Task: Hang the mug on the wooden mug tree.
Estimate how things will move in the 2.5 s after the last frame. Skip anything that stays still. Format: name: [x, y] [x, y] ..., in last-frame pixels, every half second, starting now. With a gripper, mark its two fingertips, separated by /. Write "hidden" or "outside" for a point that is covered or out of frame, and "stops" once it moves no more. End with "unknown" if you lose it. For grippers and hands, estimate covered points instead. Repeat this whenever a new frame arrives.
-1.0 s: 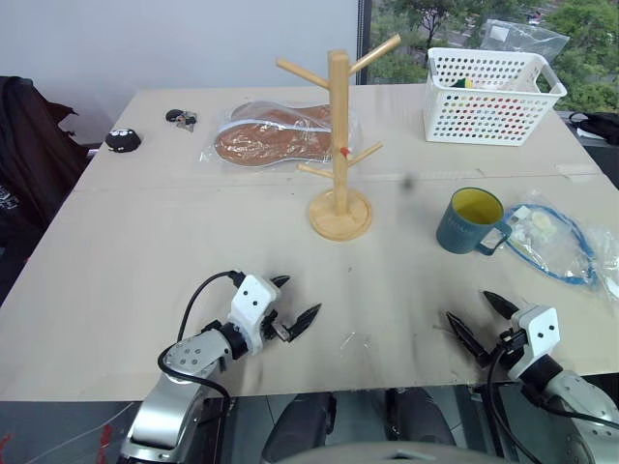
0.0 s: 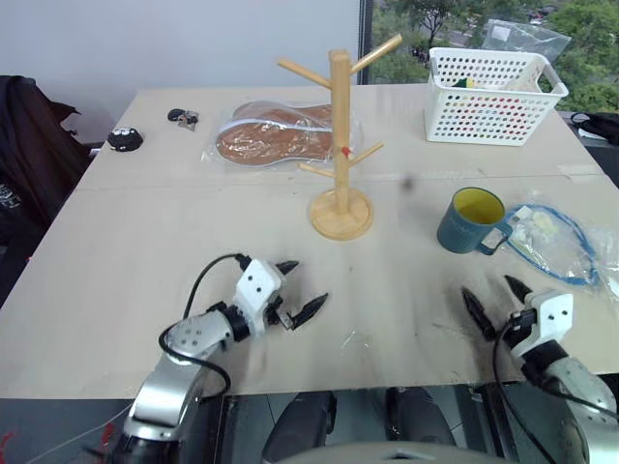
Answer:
teal mug with yellow interior: [472, 221] [472, 221] [467, 236] [426, 220] [350, 196] [339, 190]
left gripper: [299, 262]/[329, 294] [346, 240]/[364, 288] [350, 235]/[370, 282] [303, 212]/[338, 244] [268, 205]/[304, 238] [263, 193]/[301, 228]
right gripper: [462, 287]/[505, 276] [480, 246]/[529, 242] [491, 238]/[501, 234] [453, 204]/[456, 197] [378, 169]/[380, 160] [366, 164]/[368, 157]

